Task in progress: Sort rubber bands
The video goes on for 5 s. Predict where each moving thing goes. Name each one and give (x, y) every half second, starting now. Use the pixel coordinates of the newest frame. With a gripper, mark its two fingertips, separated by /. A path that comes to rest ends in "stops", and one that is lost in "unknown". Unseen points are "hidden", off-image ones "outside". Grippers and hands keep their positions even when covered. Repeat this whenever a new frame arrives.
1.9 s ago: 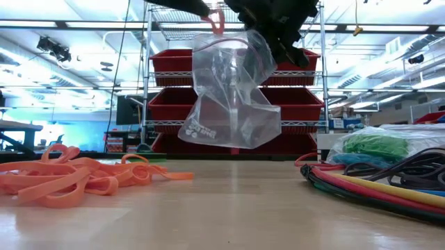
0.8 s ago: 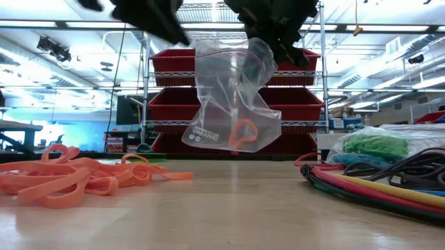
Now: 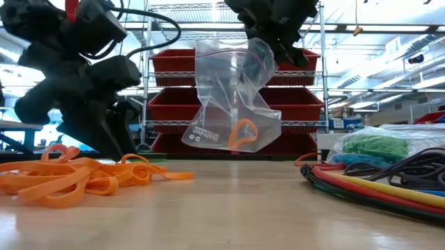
orange rubber band: (147, 169) (147, 169) (147, 168) (146, 168) (154, 97) (173, 27) (214, 19) (227, 51) (218, 74) (225, 95) (228, 103)
robot's left gripper: (134, 157)/(119, 159) (143, 151)/(135, 152) (139, 169)/(130, 171) (147, 170)/(147, 170) (172, 77)/(171, 77) (182, 29)/(182, 29) outside (229, 48)/(229, 48) (216, 60)/(215, 63) (210, 38)/(202, 48) (134, 96)/(113, 96)

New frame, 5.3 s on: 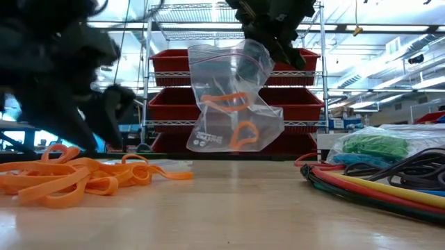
orange rubber band: (244, 136) (243, 136) (245, 137) (243, 136) (241, 136) (240, 137) (240, 138) (239, 138) (236, 136) (239, 138) (235, 135)
orange rubber band: (225, 102) (225, 102) (227, 103) (225, 103) (224, 103) (225, 107) (225, 108) (222, 132) (220, 131) (222, 133) (218, 131)
orange rubber band: (111, 168) (113, 167) (143, 148) (177, 102) (211, 55) (228, 89) (231, 101) (232, 126) (227, 125) (232, 128) (229, 124)
orange rubber band: (135, 162) (135, 162) (135, 162) (135, 162) (135, 162) (135, 162) (135, 162) (135, 162) (136, 164) (146, 138) (192, 34)
robot's left gripper: (120, 146)/(95, 148) (116, 176)/(103, 179) (125, 132)/(125, 132) outside (200, 39)/(200, 39) (213, 44)/(208, 44) (160, 52)/(141, 49) (137, 121)/(112, 117) (144, 164)/(127, 164) (145, 137)/(144, 137) (188, 8)/(188, 8)

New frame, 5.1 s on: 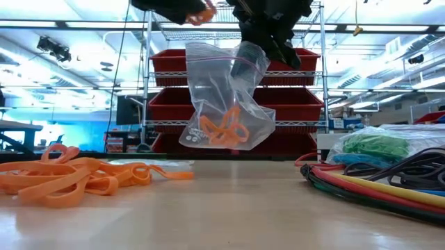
orange rubber band: (228, 124) (233, 130) stops
orange rubber band: (201, 13) (216, 104) (220, 128) (218, 128) stops
orange rubber band: (115, 171) (115, 171) (115, 171) (115, 171) (116, 167) (119, 157) (125, 154) (138, 160) (152, 166) (152, 167) (148, 166)
robot's left gripper: (202, 9)/(202, 8) (222, 57)/(218, 56) (195, 27)/(179, 19) (142, 96)/(113, 92) (122, 151)/(97, 146) (128, 182)/(110, 182) (129, 171)/(129, 171) (170, 49)/(170, 49) (149, 121)/(139, 120) (162, 178)/(153, 179) (159, 176)/(158, 176)

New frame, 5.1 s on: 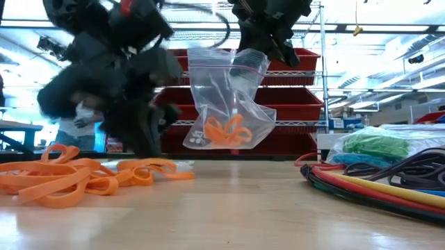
orange rubber band: (147, 166) (193, 34) (230, 46) (220, 89) (229, 114) (232, 124) (231, 124) (230, 123) stops
orange rubber band: (31, 172) (31, 172) (31, 172) (31, 172) (31, 172) (31, 172) (31, 172) (41, 165) (122, 120) (173, 25) (198, 26)
robot's left gripper: (157, 166)/(157, 166) (204, 26)/(203, 26) (233, 44)/(233, 44) (233, 49)/(229, 55) (194, 34)/(183, 36) (69, 148)/(18, 144) (57, 174)/(28, 172) (52, 178)/(48, 178) (133, 109)/(133, 109) (166, 34)/(166, 34) (194, 29)/(194, 29)

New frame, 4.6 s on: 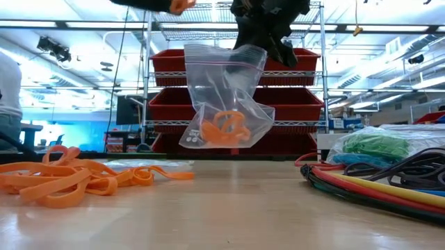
orange rubber band: (181, 4) (202, 32) (218, 67) (225, 102) (230, 117) (228, 116) stops
orange rubber band: (63, 157) (63, 157) (63, 157) (63, 157) (63, 157) (63, 157) (62, 156) (65, 152) (95, 157) (103, 161) (106, 161)
robot's left gripper: (179, 12)/(179, 12) (197, 43)/(197, 43) (203, 48)/(201, 50) (199, 50)/(188, 59) (98, 123)/(61, 117) (85, 143)/(42, 135) (87, 158)/(58, 153) (65, 149)/(64, 149) (132, 57)/(132, 57) (117, 87)/(108, 86) (119, 148)/(96, 140)

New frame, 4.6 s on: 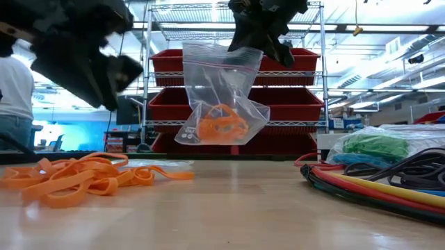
clear zip bag: (222, 94) (222, 94) (222, 94) (222, 94) (223, 94) (222, 94) (222, 94) (222, 94) (222, 93) (216, 88) (215, 88)
orange rubber band: (231, 133) (231, 133) (231, 133) (232, 133) (233, 133) (232, 133) (232, 133) (232, 133) (232, 132) (225, 128) (226, 125)
orange rubber band: (213, 132) (214, 132) (214, 131) (215, 131) (215, 131) (214, 131) (214, 131) (214, 131) (214, 131) (207, 126) (207, 125)
orange rubber band: (225, 128) (225, 128) (225, 128) (226, 128) (226, 128) (225, 128) (225, 128) (225, 128) (225, 128) (219, 124) (218, 121)
orange rubber band: (210, 129) (210, 129) (211, 129) (211, 129) (212, 129) (211, 129) (211, 129) (211, 129) (211, 129) (204, 124) (204, 122)
orange rubber band: (222, 125) (223, 125) (223, 125) (224, 125) (224, 125) (223, 125) (223, 125) (223, 125) (223, 124) (217, 120) (216, 119)
orange rubber band: (225, 117) (225, 117) (225, 117) (226, 118) (226, 118) (225, 118) (225, 118) (225, 118) (225, 118) (218, 112) (215, 112)
orange rubber band: (103, 161) (107, 161) (112, 160) (119, 160) (125, 160) (126, 161) (132, 164) (128, 163) (135, 51) (169, 3) (206, 35)
robot's left gripper: (115, 107)/(101, 104) (117, 157)/(93, 149) (114, 163)/(112, 163) (141, 64)/(141, 64) (132, 52)/(123, 47) (130, 140)/(108, 133) (137, 167)/(123, 162) (126, 163)/(125, 163) (154, 46)/(154, 46) outside (228, 24)/(228, 24)
robot's right gripper: (225, 68)/(225, 68) (224, 68)/(224, 68) (224, 68)/(224, 68) (224, 68)/(224, 68) (224, 67)/(224, 67) (224, 67)/(224, 67) (224, 67)/(224, 67) (224, 67)/(224, 67) (224, 67)/(224, 67) (219, 62)/(219, 62) (217, 60)/(217, 60)

